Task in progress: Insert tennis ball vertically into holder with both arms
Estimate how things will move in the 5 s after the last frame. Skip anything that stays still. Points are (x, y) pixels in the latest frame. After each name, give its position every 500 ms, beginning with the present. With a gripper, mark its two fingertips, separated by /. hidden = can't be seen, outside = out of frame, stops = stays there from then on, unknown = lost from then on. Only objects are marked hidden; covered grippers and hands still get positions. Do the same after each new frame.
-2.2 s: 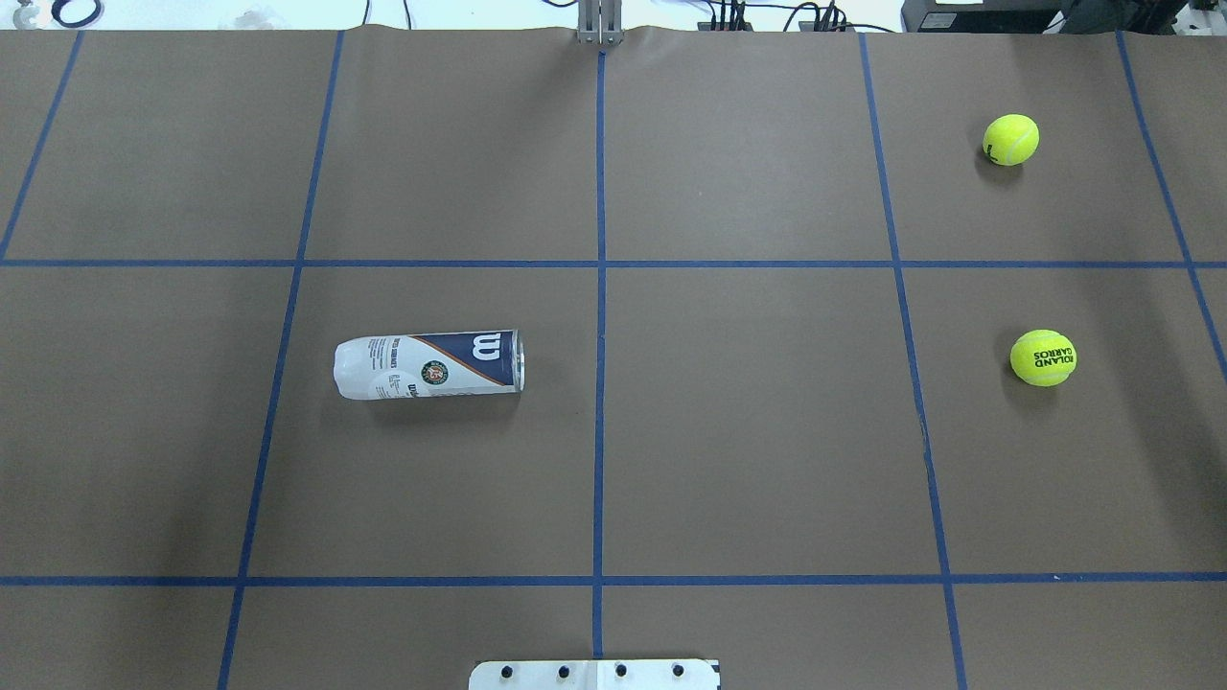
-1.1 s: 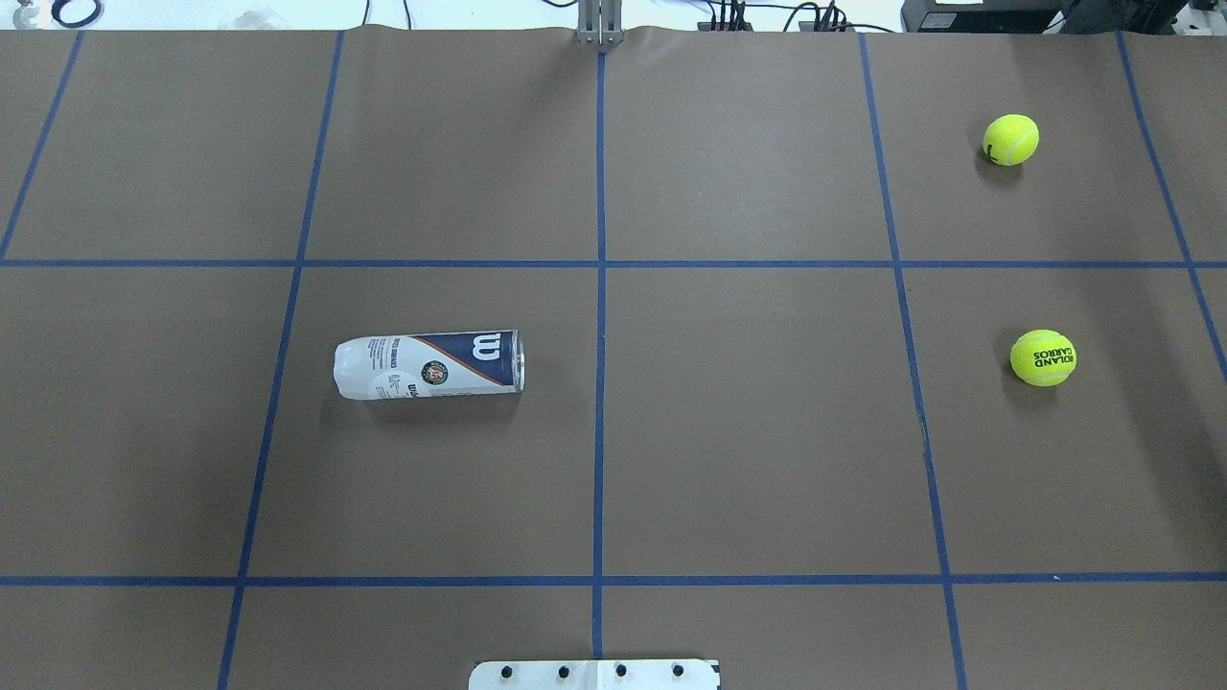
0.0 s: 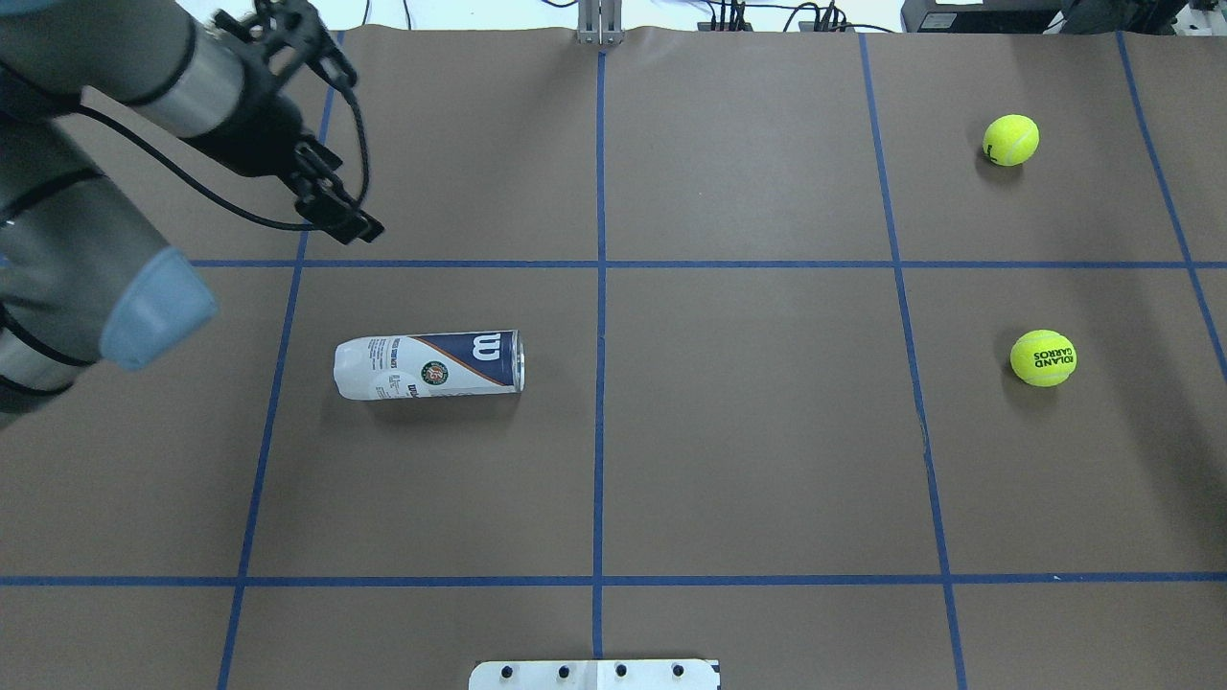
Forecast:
tennis ball can: (429, 364) (429, 364) (429, 364) (429, 364) (429, 364) (429, 364) (437, 358) (470, 343) (549, 300) (592, 209) (569, 183)
robot's left gripper: (331, 171)/(368, 232) (456, 257)/(481, 329) (481, 296)/(493, 368) (509, 307)/(518, 378) (509, 309)/(514, 380) (510, 321)/(513, 391) (515, 330)/(518, 396) (536, 310)/(541, 369) (602, 223)/(633, 283) (599, 111)/(658, 160) (530, 96)/(594, 126)

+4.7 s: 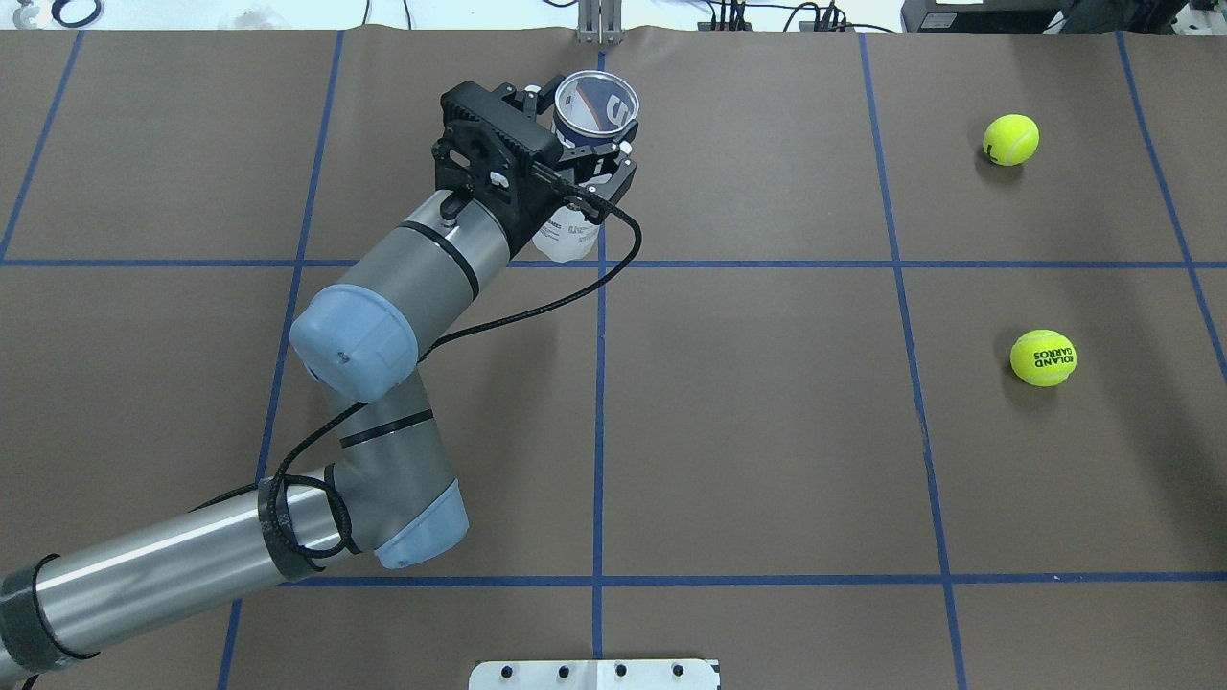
tennis ball can: (581, 172) (558, 191) (556, 209) (556, 222) (551, 230) stops
robot's left gripper: (565, 85)/(629, 126) (519, 124)/(581, 151) (524, 147)/(583, 174) (524, 161)/(582, 188) (513, 162)/(583, 196) (522, 126)/(598, 161) (474, 24)/(565, 64) (400, 2)/(488, 40) (324, 56)/(408, 88) (330, 166)/(409, 176) (398, 250)/(474, 264)
robot's right gripper: outside outside outside outside outside outside outside outside outside outside (1189, 251)/outside

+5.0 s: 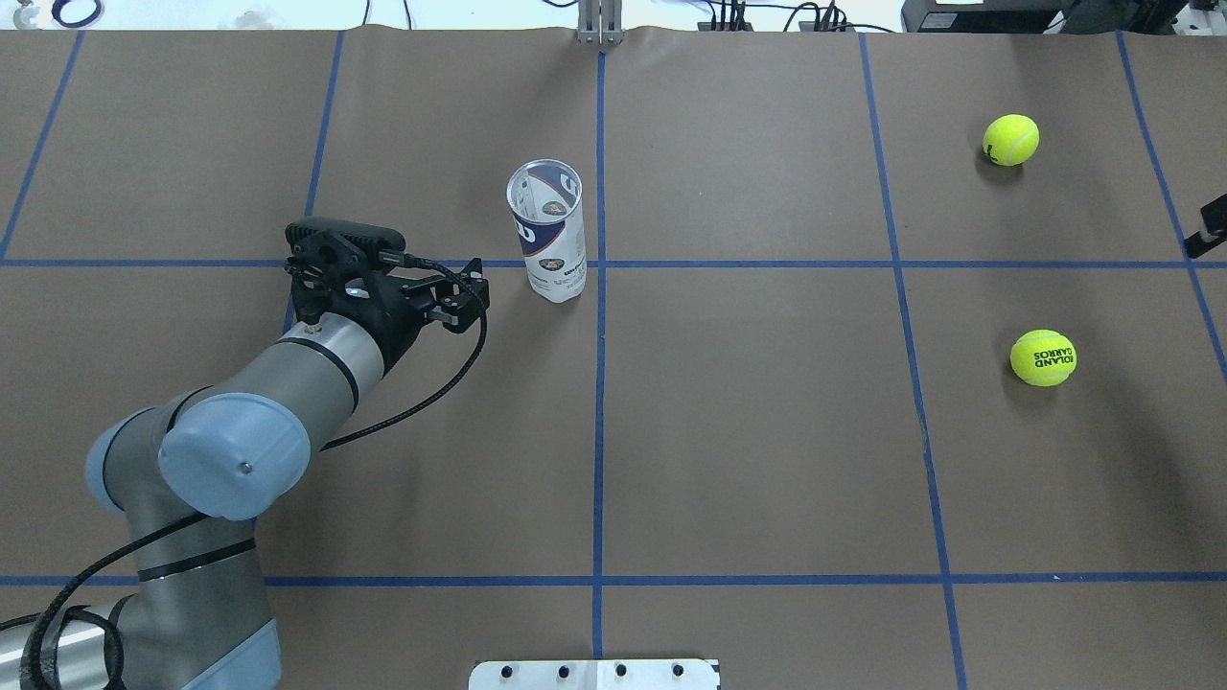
tennis ball with black lettering: (1043, 357) (1043, 357) (1043, 357) (1043, 357) (1043, 357) (1039, 342) (1029, 305) (987, 238) (940, 190) (895, 151) (867, 145)
robot's left gripper: (398, 250)/(474, 264) (406, 257)/(482, 271) (401, 257)/(478, 271) (400, 256)/(477, 271) (397, 255)/(476, 270) (396, 254)/(475, 269) (400, 273)/(477, 289) (446, 310)/(520, 327) (487, 311)/(557, 326) (498, 277)/(569, 294) (511, 240)/(582, 258)
robot's right gripper: (1186, 251)/outside (1059, 298)/(1128, 303) (1030, 326)/(1098, 327) (1022, 346)/(1091, 345) (1012, 368)/(1077, 367) (1007, 363)/(1054, 361) (1000, 318)/(1045, 318) (952, 252)/(998, 256) (898, 188)/(949, 196) (857, 158)/(910, 170) (827, 150)/(881, 163)

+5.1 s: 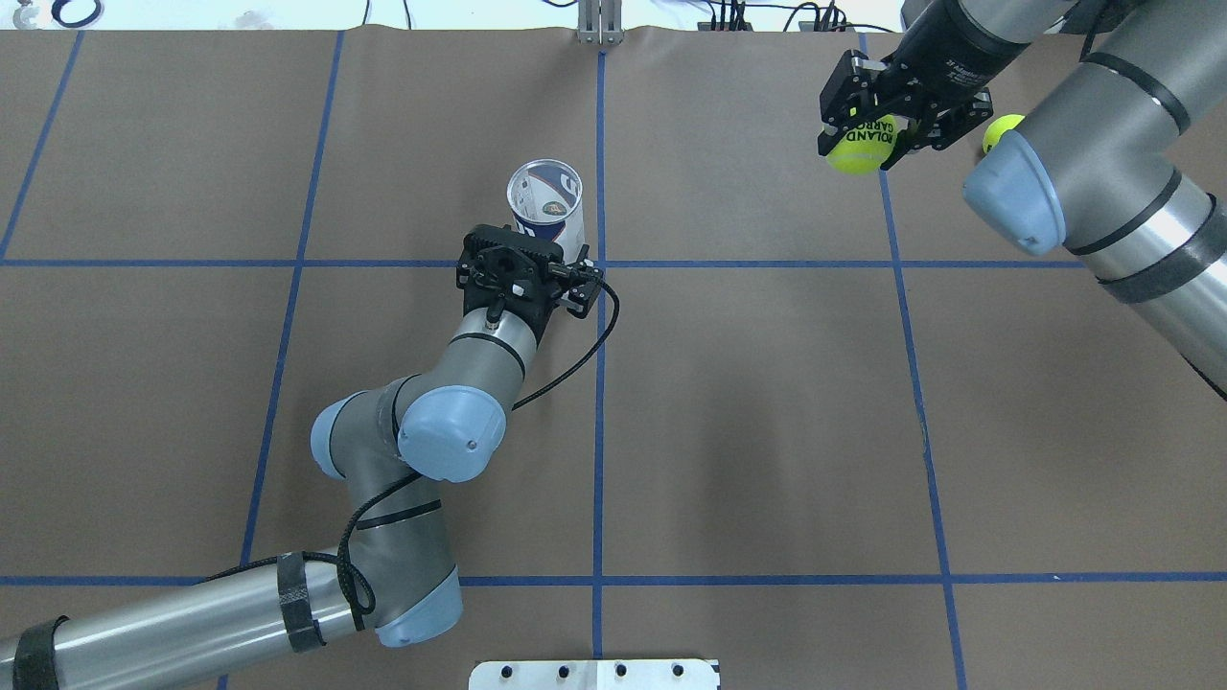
tennis ball can: (550, 232) (550, 232) (550, 232) (560, 230) (565, 227) (567, 224) (566, 220) (565, 215) (564, 209) (562, 204) (557, 193)
tennis ball with black lettering: (859, 144) (838, 138) (800, 120) (730, 95) (653, 110) (578, 126) (567, 153) (560, 174) (560, 184) stops
robot's left gripper: (511, 232)/(582, 251) (519, 231)/(587, 250) (521, 232)/(588, 251) (535, 236)/(590, 252) (547, 235)/(591, 248) (545, 231)/(590, 244) (544, 226)/(589, 239) (543, 223)/(588, 235) (543, 221)/(587, 234) (541, 215)/(586, 228) (536, 207)/(583, 219)
robot's right gripper: (820, 151)/(874, 163) (802, 149)/(856, 162) (763, 123)/(819, 139) (689, 104)/(746, 122) (584, 89)/(643, 108) (543, 133)/(601, 148) (535, 156)/(594, 170) (524, 162)/(605, 182) (520, 160)/(604, 180) (613, 110)/(693, 127) (856, 81)/(926, 69)

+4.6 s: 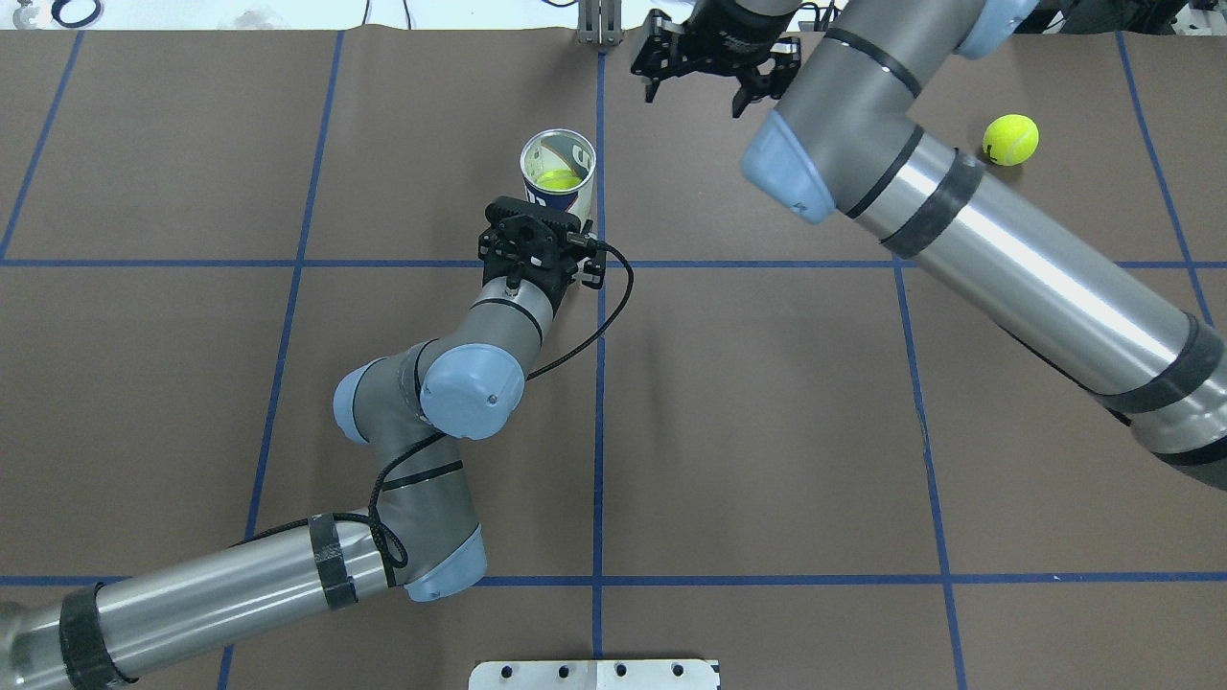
tennis ball can: (562, 203) (556, 191) (550, 180) (548, 176) (546, 174) (546, 174) (549, 178) (551, 182) (554, 186) (556, 192) (558, 199)
tennis ball with black lettering: (560, 195) (554, 185) (548, 174) (546, 170) (544, 169) (544, 169) (547, 172) (549, 176) (552, 180) (554, 186) (556, 192)
yellow tennis ball: (1010, 138) (1010, 138) (1010, 138) (1010, 138) (1011, 138) (1018, 138) (917, 99) (816, 59) (714, 20) (630, 55) (548, 95)
robot's left gripper: (540, 214)/(586, 226) (535, 205)/(583, 218) (528, 192)/(576, 205) (527, 189)/(575, 201) (526, 187)/(574, 200) (526, 187)/(574, 200) (528, 186)/(576, 198) (528, 186)/(576, 199) (533, 197)/(581, 210) (535, 208)/(583, 221) (537, 208)/(584, 221)
robot's right gripper: (654, 99)/(733, 112) (886, 81)/(953, 66) (970, 100)/(1029, 78) (980, 122)/(1037, 96) (988, 141)/(1042, 111) (991, 154)/(1042, 126) (985, 148)/(1022, 127) (893, 67)/(934, 59) (693, 13)/(744, 27) (563, 27)/(623, 51) (514, 93)/(575, 111)

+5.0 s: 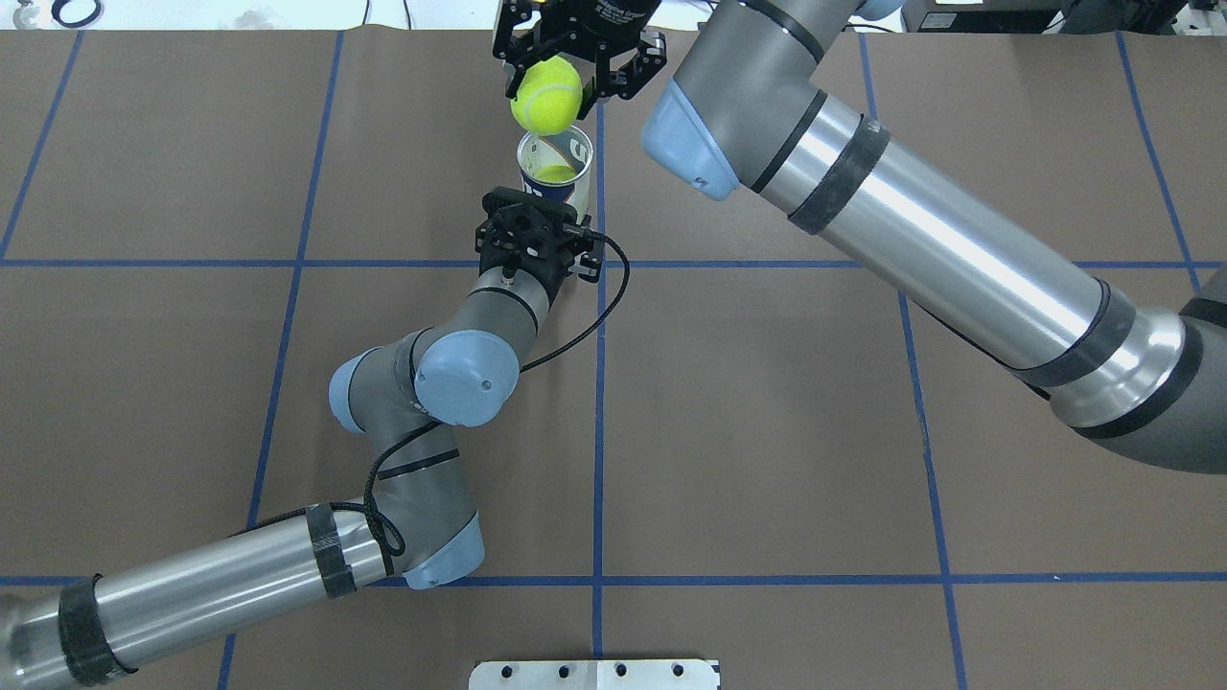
tennis ball with black lettering: (556, 192) hidden hidden hidden (552, 251) stops
yellow tennis ball: (546, 96) (550, 127) (554, 158) (553, 176) (548, 213) stops
robot's left gripper: (537, 208)/(584, 221) (537, 208)/(584, 221) (536, 209)/(584, 223) (533, 210)/(583, 224) (519, 211)/(587, 231) (520, 213)/(588, 232) (518, 216)/(586, 236) (511, 255)/(577, 276) (490, 304)/(559, 331) (402, 258)/(477, 291) (260, 124)/(347, 153)
robot's right gripper: (513, 94)/(575, 112) (516, 129)/(576, 145) (513, 123)/(589, 143) (508, 114)/(593, 138) (505, 112)/(591, 137) (505, 112)/(591, 138) (508, 108)/(595, 134) (535, 48)/(625, 84) outside/(675, 26) outside/(857, 14) (955, 49)/(1023, 60)

